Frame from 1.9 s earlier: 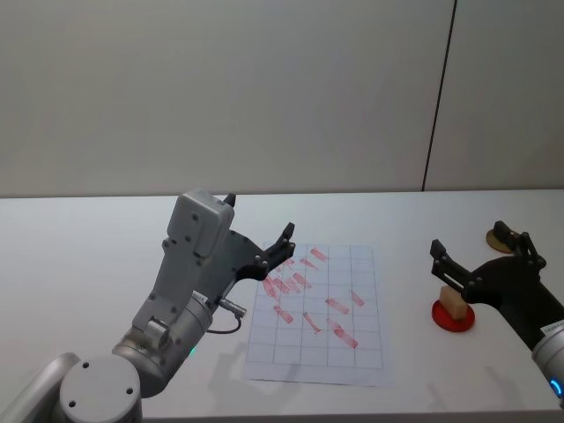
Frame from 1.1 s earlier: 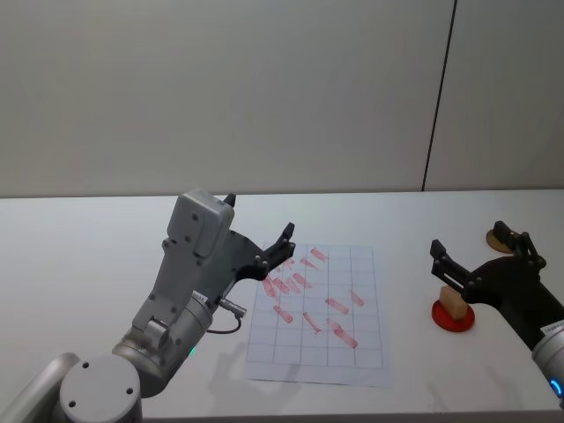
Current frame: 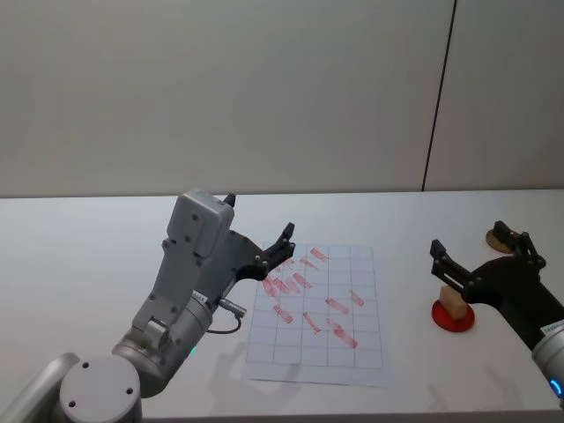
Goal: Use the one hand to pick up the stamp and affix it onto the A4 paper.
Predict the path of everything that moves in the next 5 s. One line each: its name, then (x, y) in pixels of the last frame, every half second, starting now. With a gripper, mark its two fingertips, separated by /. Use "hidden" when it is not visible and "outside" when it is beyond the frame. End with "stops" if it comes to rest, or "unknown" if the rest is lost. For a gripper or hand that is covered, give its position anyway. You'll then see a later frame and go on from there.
wooden block stamp: (453, 302) (453, 302) (453, 302) (453, 302) (453, 302) (453, 302) (454, 302) (455, 302) (456, 302) (455, 294) (441, 274)
robot's right gripper: (426, 256)/(483, 238) (426, 256)/(483, 238) (432, 269)/(487, 251) (433, 277)/(485, 261) (435, 282)/(485, 267) (439, 295)/(488, 283) (437, 305)/(478, 296) (445, 310)/(464, 305) (450, 314)/(461, 311) (453, 314)/(464, 311) (444, 281)/(455, 278)

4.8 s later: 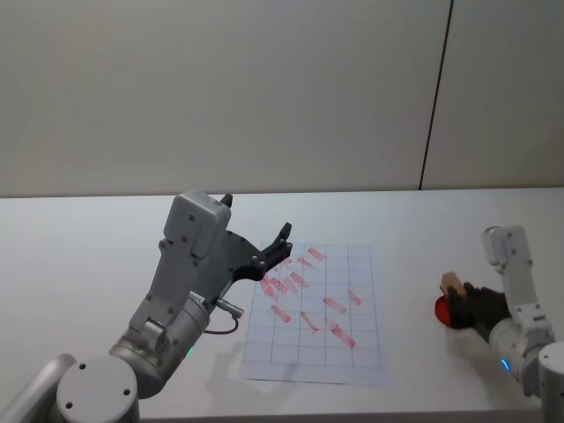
wooden block stamp: (454, 288) (421, 254) (387, 250) (368, 279) (364, 295) (363, 307) (364, 313) (366, 314) (364, 297) (360, 262) (371, 221)
robot's right gripper: (450, 300)/(461, 297) (423, 259)/(434, 256) (380, 263)/(391, 259) (362, 295)/(372, 290) (359, 316)/(369, 311) (359, 326)/(369, 320) (362, 330)/(371, 325) (365, 333)/(375, 329) (367, 335)/(376, 330) (353, 287)/(363, 283) (358, 243)/(369, 239)

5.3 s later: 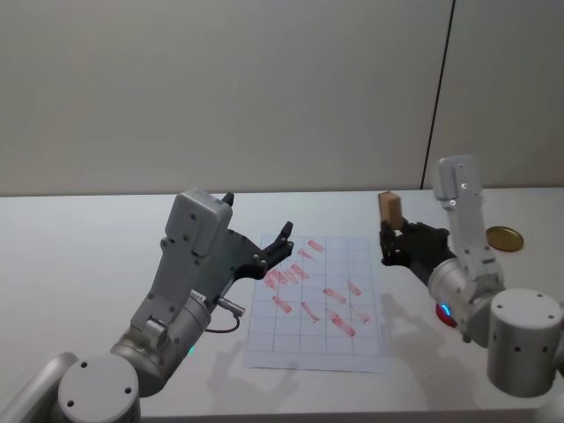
wooden block stamp: (390, 211) (438, 236) (464, 264) (465, 286) (464, 293) (459, 296) (454, 299) (457, 303) (463, 307) stops
robot's right gripper: (382, 238)/(393, 235) (430, 258)/(442, 256) (454, 285)/(465, 285) (453, 305)/(465, 305) (453, 312)/(465, 312) (447, 318)/(459, 318) (441, 317)/(453, 317) (438, 314)/(467, 314) (427, 305)/(477, 306) (425, 279)/(476, 279) (433, 248)/(486, 245)

